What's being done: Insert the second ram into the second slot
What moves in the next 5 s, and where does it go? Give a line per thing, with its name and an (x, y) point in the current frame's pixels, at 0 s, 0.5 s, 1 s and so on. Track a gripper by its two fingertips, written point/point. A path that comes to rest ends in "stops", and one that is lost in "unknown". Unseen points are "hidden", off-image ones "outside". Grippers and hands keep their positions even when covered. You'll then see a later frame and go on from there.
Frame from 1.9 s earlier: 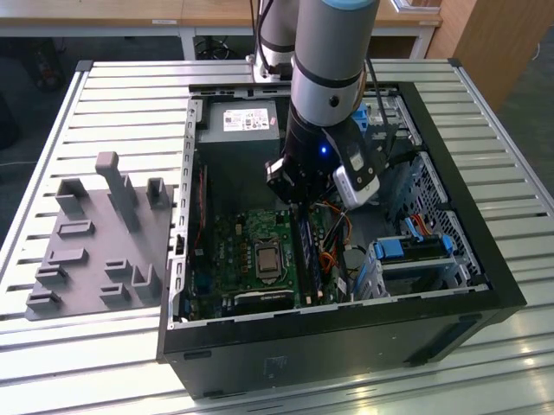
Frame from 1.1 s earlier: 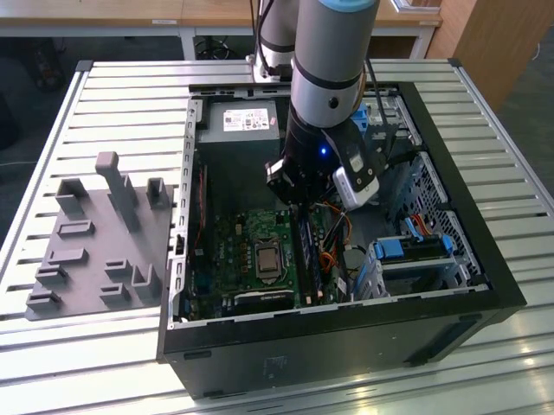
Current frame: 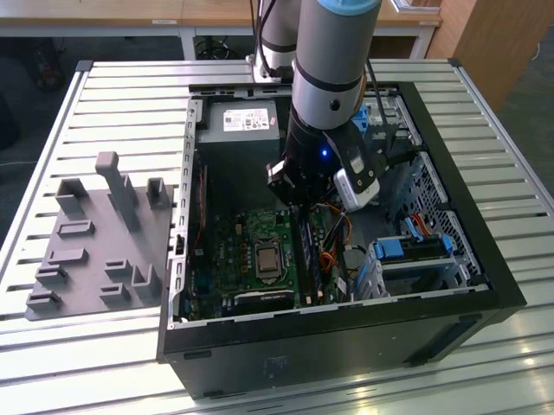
dark RAM stick: (308, 239) (308, 240) (308, 241) (309, 242) (309, 244) (309, 247) (309, 249) (309, 250) stops
black robot gripper: (303, 227)/(309, 227) (304, 228)/(310, 228) (304, 229)/(310, 229) (304, 231)/(310, 231) (304, 234)/(310, 234) (305, 237)/(311, 237) (305, 239)/(311, 239) (304, 241)/(310, 241) stops

